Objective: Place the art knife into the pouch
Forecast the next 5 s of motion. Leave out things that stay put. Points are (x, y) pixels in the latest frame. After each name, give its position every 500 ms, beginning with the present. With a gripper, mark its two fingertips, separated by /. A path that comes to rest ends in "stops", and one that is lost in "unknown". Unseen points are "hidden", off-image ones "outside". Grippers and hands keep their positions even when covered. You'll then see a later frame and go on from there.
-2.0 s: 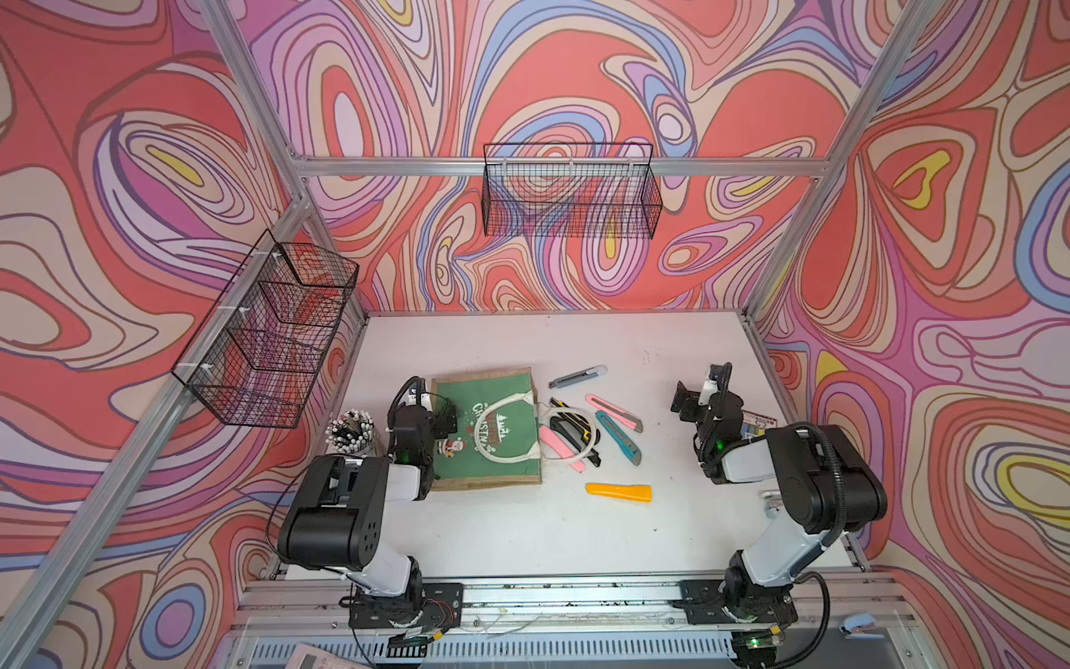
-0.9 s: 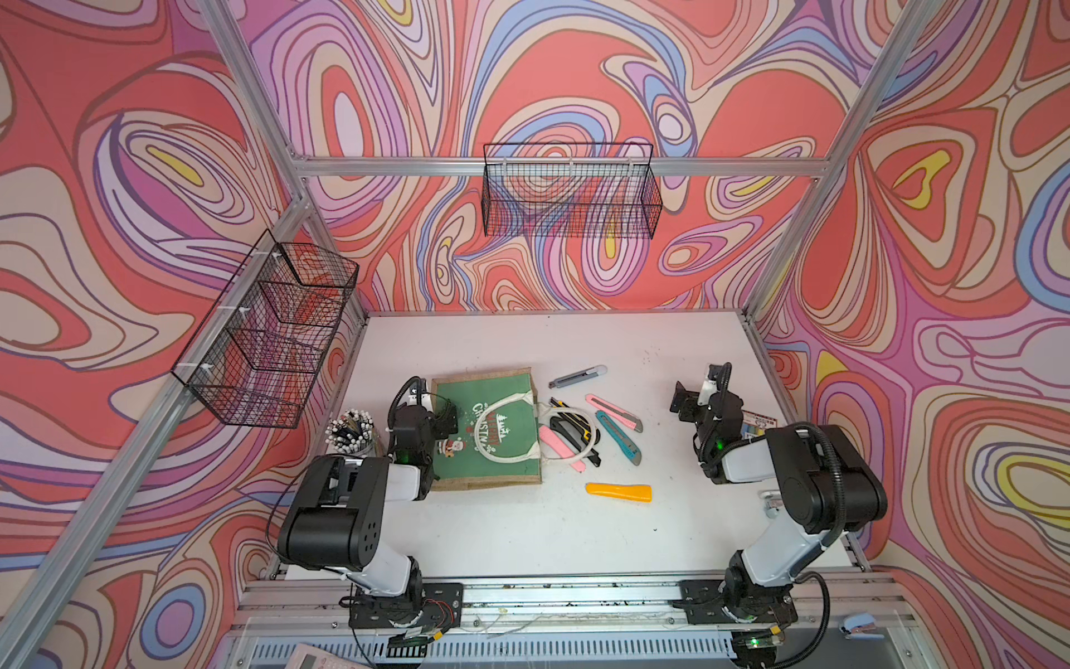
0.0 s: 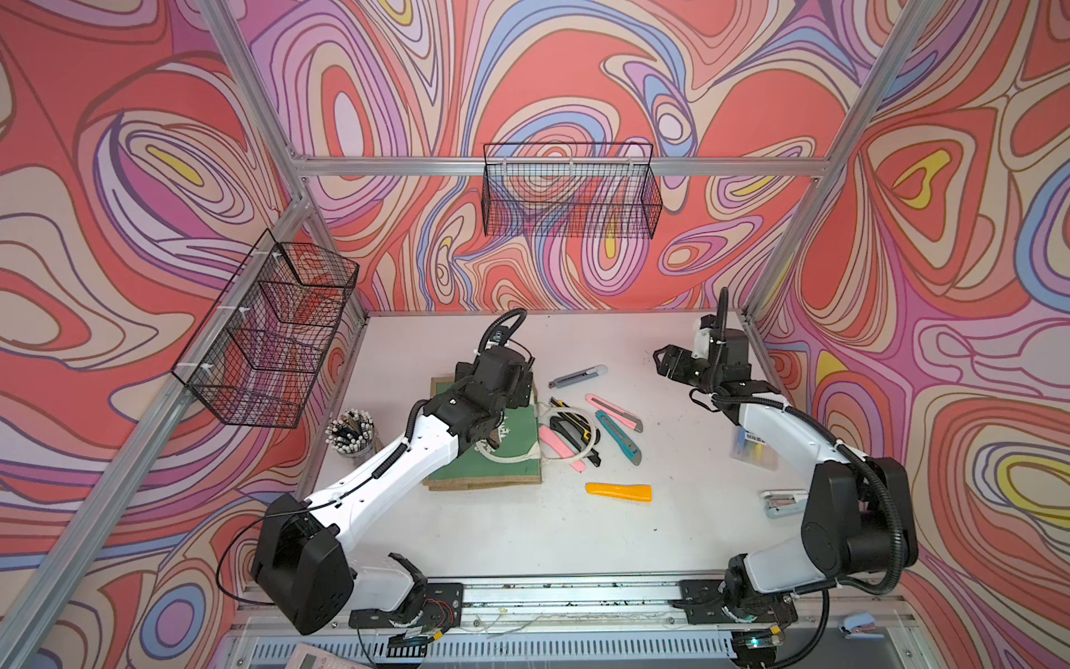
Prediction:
green and brown burlap pouch: (487, 428) (487, 428) (487, 428) (487, 428) (485, 428) (480, 427) (485, 429) (500, 432) (504, 427) (501, 417) (499, 402)
robot's left gripper: (474, 368)/(520, 374) (488, 418)/(532, 425) (493, 418)/(533, 416) (505, 415)/(544, 415) (502, 408)/(531, 409) (508, 409)/(524, 410) (519, 410)/(521, 410) (524, 382)/(525, 383) (517, 379)/(518, 379) (514, 372)/(516, 372) (504, 363)/(505, 363)
robot's right gripper: (654, 354)/(681, 363) (612, 388)/(637, 395) (608, 391)/(631, 399) (611, 396)/(634, 404) (613, 400)/(636, 408) (613, 401)/(633, 408) (597, 402)/(613, 410) (554, 402)/(571, 408) (555, 401)/(565, 404) stops

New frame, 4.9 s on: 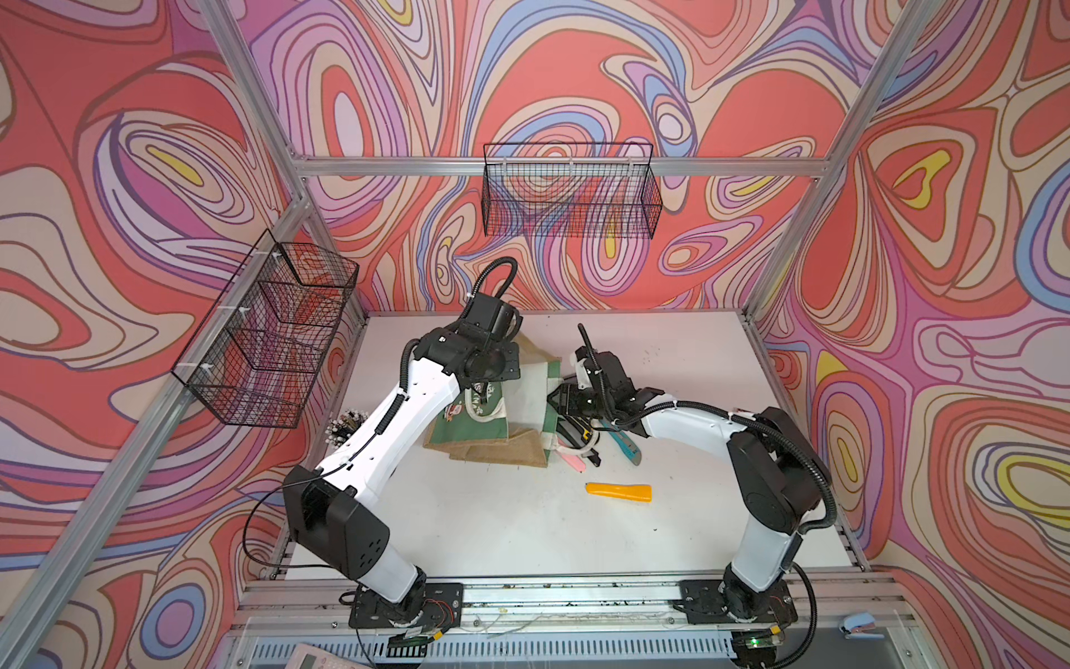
green and brown burlap pouch: (497, 405) (508, 392) (517, 379) (518, 376) (515, 373) (512, 373) stops
robot's left gripper: (504, 365)/(506, 365) (502, 359)/(503, 359) (466, 342)/(468, 341) (464, 347)/(465, 347) stops
robot's right gripper: (548, 399)/(563, 400) (552, 399)/(552, 399) (564, 374)/(564, 374) (567, 378)/(568, 378) (548, 378)/(571, 373) (557, 387)/(586, 381) (525, 412)/(550, 402) (540, 413)/(567, 405) (533, 425)/(557, 418) (543, 416)/(543, 416) (551, 396)/(551, 396)

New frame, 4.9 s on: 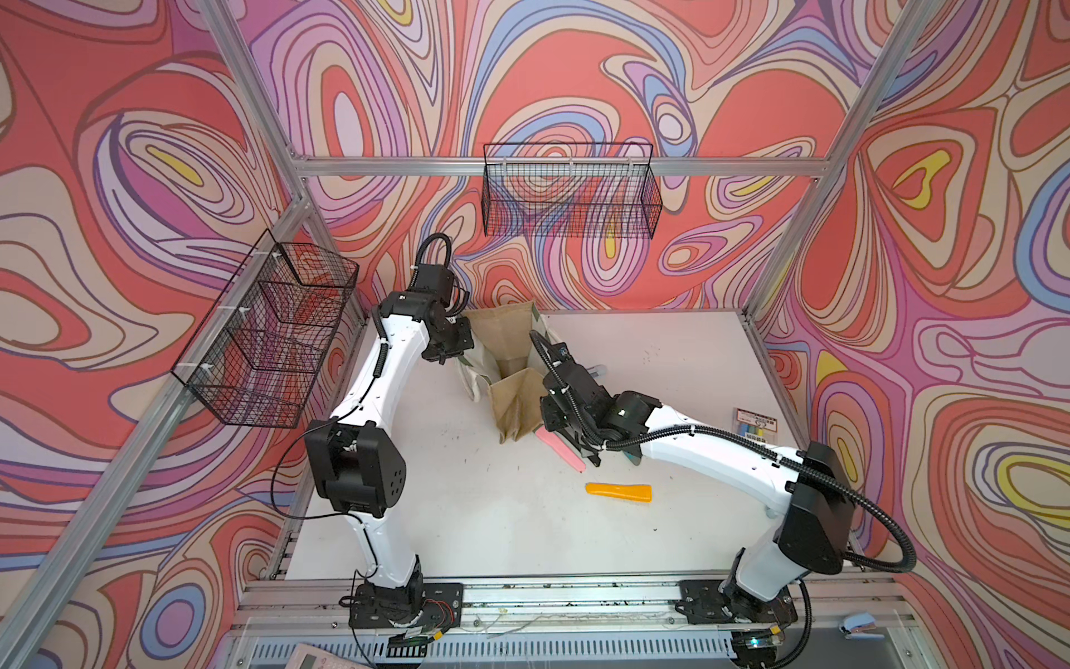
robot's left gripper: (461, 350)/(462, 349) (448, 356)/(450, 356) (433, 358)/(467, 354) (433, 369)/(476, 360) (454, 387)/(469, 383) (453, 385)/(468, 382) (447, 382)/(463, 379) (437, 386)/(453, 384) (442, 389)/(457, 388) stops
robot's right gripper: (551, 396)/(551, 396) (551, 391)/(551, 391) (536, 403)/(536, 403) (532, 404)/(532, 404) (520, 407)/(542, 399) (596, 376)/(619, 376) (608, 426)/(628, 425) (588, 439)/(600, 438) (574, 440)/(585, 439) stops

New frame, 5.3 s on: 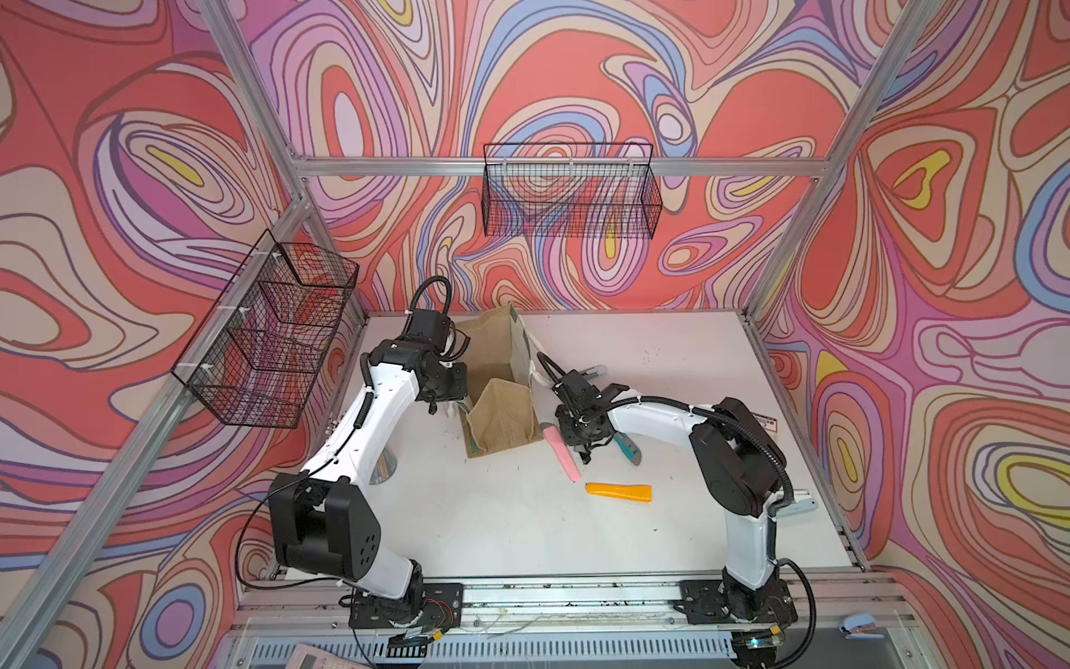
black art knife: (575, 438) (569, 404) (560, 353) (509, 335) (486, 350) (481, 384) hidden hidden hidden hidden hidden
robot's right gripper: (570, 436)/(580, 434) (568, 405)/(579, 404) (558, 357)/(569, 357) (508, 333)/(518, 332) (485, 363)/(495, 362) (479, 365)/(500, 361) (518, 333)/(545, 326) (585, 368)/(610, 368) (573, 428)/(586, 428) (561, 447)/(575, 446) (558, 441)/(573, 440)

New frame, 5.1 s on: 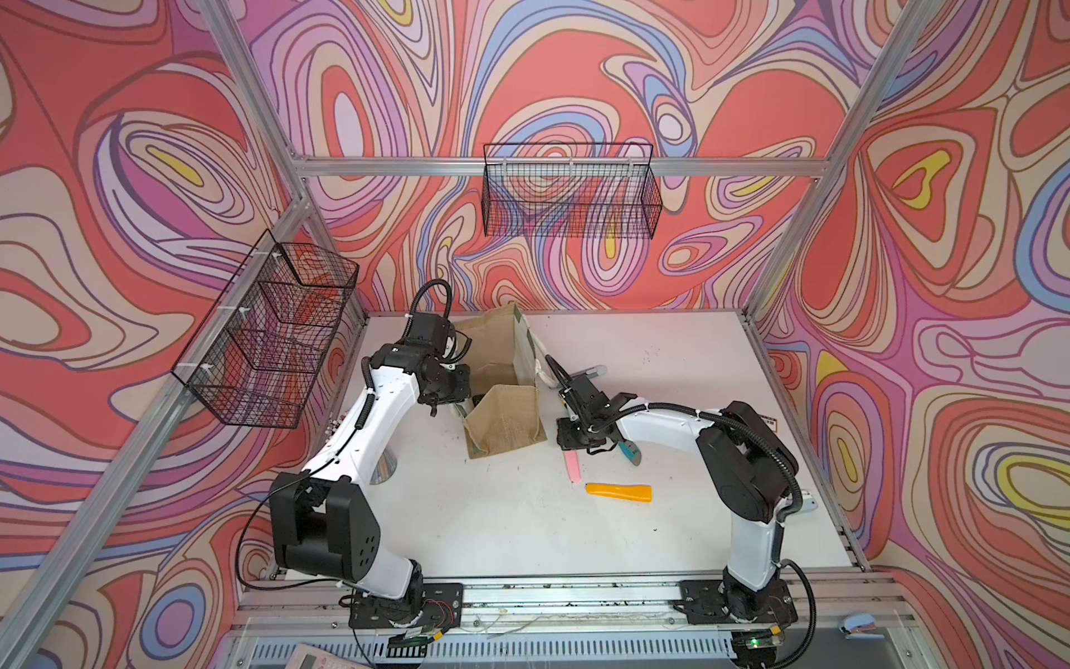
pink art knife: (568, 452) (570, 450) (569, 447) (567, 444) (567, 443) (568, 442) (570, 442) (572, 442) (572, 443) (573, 435) (571, 408)
robot's right gripper: (558, 441)/(573, 440) (561, 437)/(575, 435) (560, 431)/(571, 430) (564, 424)/(570, 423) (558, 429)/(569, 428) (557, 426)/(571, 425) (560, 420)/(573, 419) (561, 419)/(572, 419) (562, 418)/(573, 418) (563, 410)/(574, 410) (567, 377)/(579, 378)

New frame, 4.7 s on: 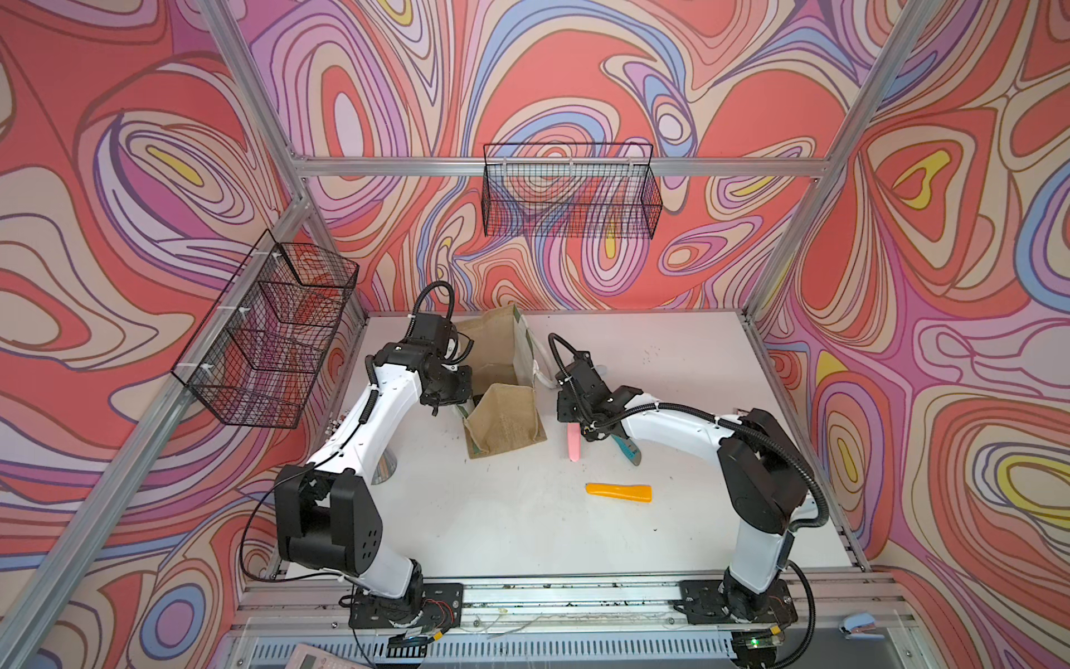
pink art knife: (573, 432) (570, 396) (536, 354) (508, 373) hidden hidden hidden hidden hidden hidden hidden
robot's left gripper: (462, 395)/(469, 394) (463, 395)/(470, 394) (463, 395)/(470, 394) (463, 394)/(471, 393) (444, 389)/(483, 384) (458, 373)/(505, 378) (489, 395)/(533, 408) (487, 396)/(530, 411) (473, 390)/(518, 403) (453, 386)/(499, 390) (449, 387)/(495, 389)
robot's right gripper: (564, 402)/(575, 402) (562, 360)/(575, 361) (529, 306)/(542, 306) (489, 321)/(501, 320) (490, 319)/(524, 314) (593, 323)/(627, 327) (582, 401)/(601, 403) (580, 421)/(598, 423) (578, 423)/(594, 424) stops

